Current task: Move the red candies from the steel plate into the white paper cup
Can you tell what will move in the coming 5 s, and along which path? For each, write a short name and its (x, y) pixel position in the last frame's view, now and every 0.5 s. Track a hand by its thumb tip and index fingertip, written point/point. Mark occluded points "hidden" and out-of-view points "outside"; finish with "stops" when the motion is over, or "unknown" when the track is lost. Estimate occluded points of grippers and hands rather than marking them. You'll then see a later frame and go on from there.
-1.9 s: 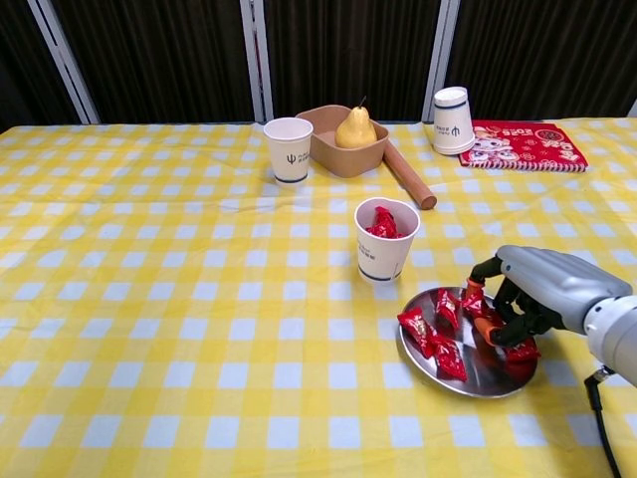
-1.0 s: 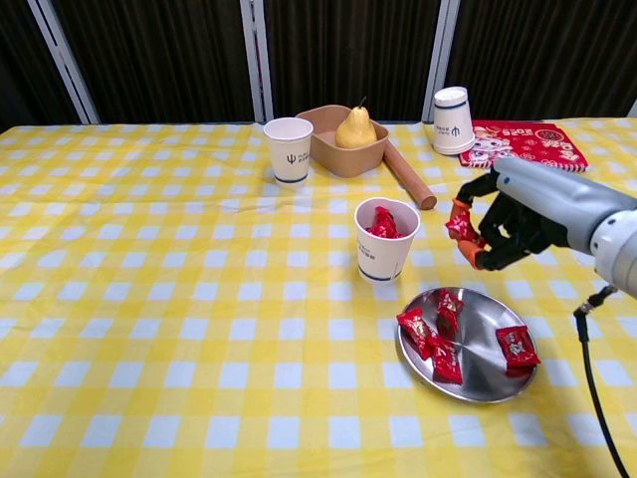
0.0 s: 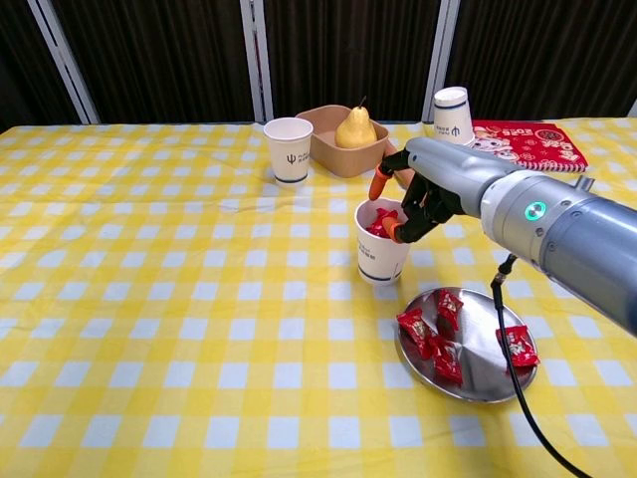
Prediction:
red wrapped candy: (518, 347) (518, 347) (518, 347) (518, 347) (518, 347) (518, 347) (514, 347) (517, 347) (511, 329) (475, 256) (410, 203)
robot hand with orange fingertips: (385, 221)/(373, 197) (392, 213)/(378, 184) (450, 295)/(427, 253) (470, 344)/(443, 296) (482, 357)/(455, 306) (510, 361)/(484, 314) (516, 366)/(494, 325) (516, 361)/(503, 337) (507, 341)/(498, 323) (471, 267)/(463, 251) (407, 212)/(400, 197)

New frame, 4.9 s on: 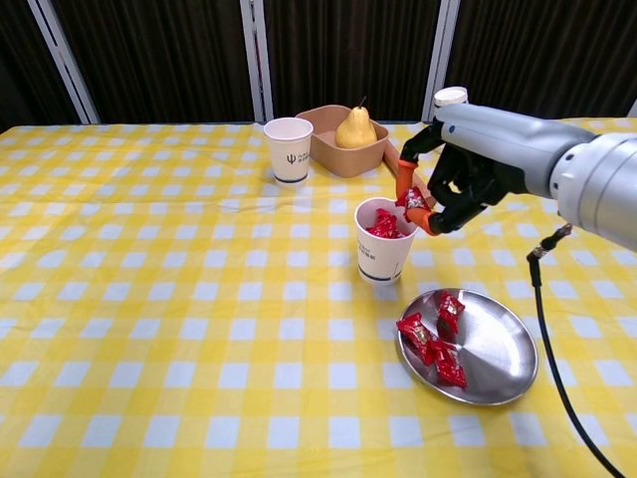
red wrapped candy: (413, 203) (400, 202) (399, 217) stops
red wrapped candy: (449, 363) (449, 363) (449, 363) (449, 363) (449, 363) (449, 363) (450, 364) (454, 366) (457, 361) (461, 288) (411, 185)
red wrapped candy: (418, 338) (418, 338) (418, 338) (418, 338) (418, 338) (418, 338) (419, 339) (424, 344) (429, 352) stops
robot hand with orange fingertips: (410, 213)/(402, 197) (396, 209)/(390, 194) (396, 206)/(385, 187) (417, 203)/(400, 179) (460, 295)/(435, 258) (456, 361)/(429, 308) (456, 373)/(433, 321) (460, 384)/(441, 342) (460, 369)/(448, 348) (463, 298)/(452, 280) (411, 197)/(403, 179)

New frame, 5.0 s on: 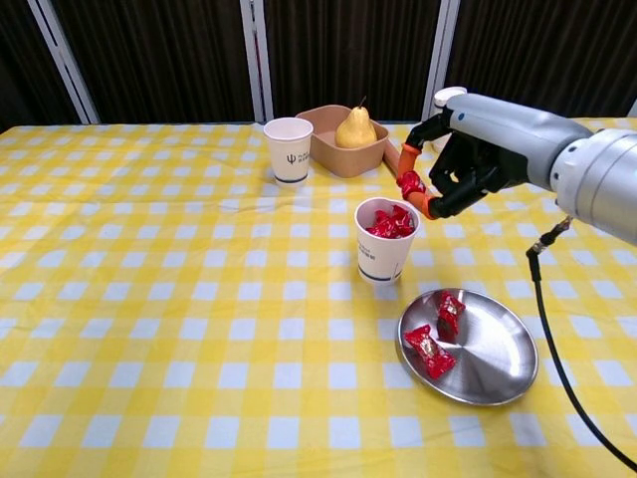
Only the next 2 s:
red wrapped candy: (411, 185) (407, 196) (406, 202) stops
robot hand with orange fingertips: (411, 197)/(403, 179) (404, 205)/(394, 187) (401, 206)/(390, 189) (441, 181)/(422, 155) outside

